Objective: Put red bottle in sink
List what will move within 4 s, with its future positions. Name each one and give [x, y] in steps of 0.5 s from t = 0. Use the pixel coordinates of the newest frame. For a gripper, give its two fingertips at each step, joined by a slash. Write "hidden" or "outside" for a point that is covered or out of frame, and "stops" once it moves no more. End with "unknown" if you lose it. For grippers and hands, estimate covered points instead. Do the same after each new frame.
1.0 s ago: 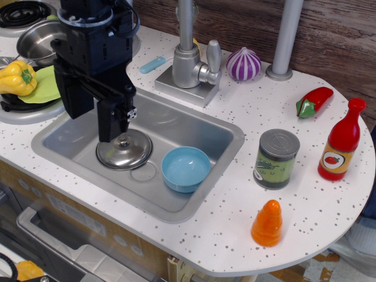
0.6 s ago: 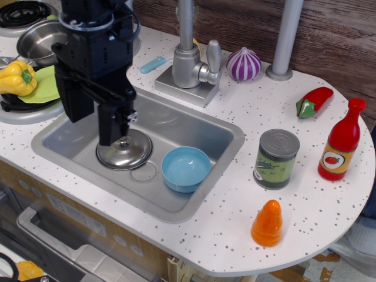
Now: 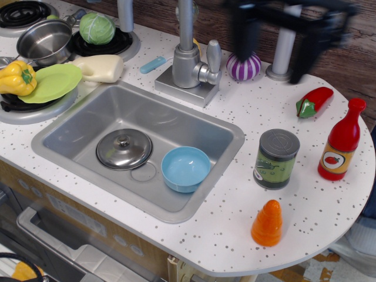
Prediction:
red ketchup bottle: [341, 142] [341, 142] [341, 142] [341, 142] [337, 143] [335, 137] [333, 109] [275, 67] [154, 105]
black robot gripper: [243, 61]/[295, 82] [349, 77]/[375, 98] [357, 70]/[375, 92] [335, 96]/[373, 116] [321, 118]/[360, 135] [332, 113]/[357, 123] [334, 82]/[358, 92] [279, 35]/[303, 48] [156, 79]/[172, 92]

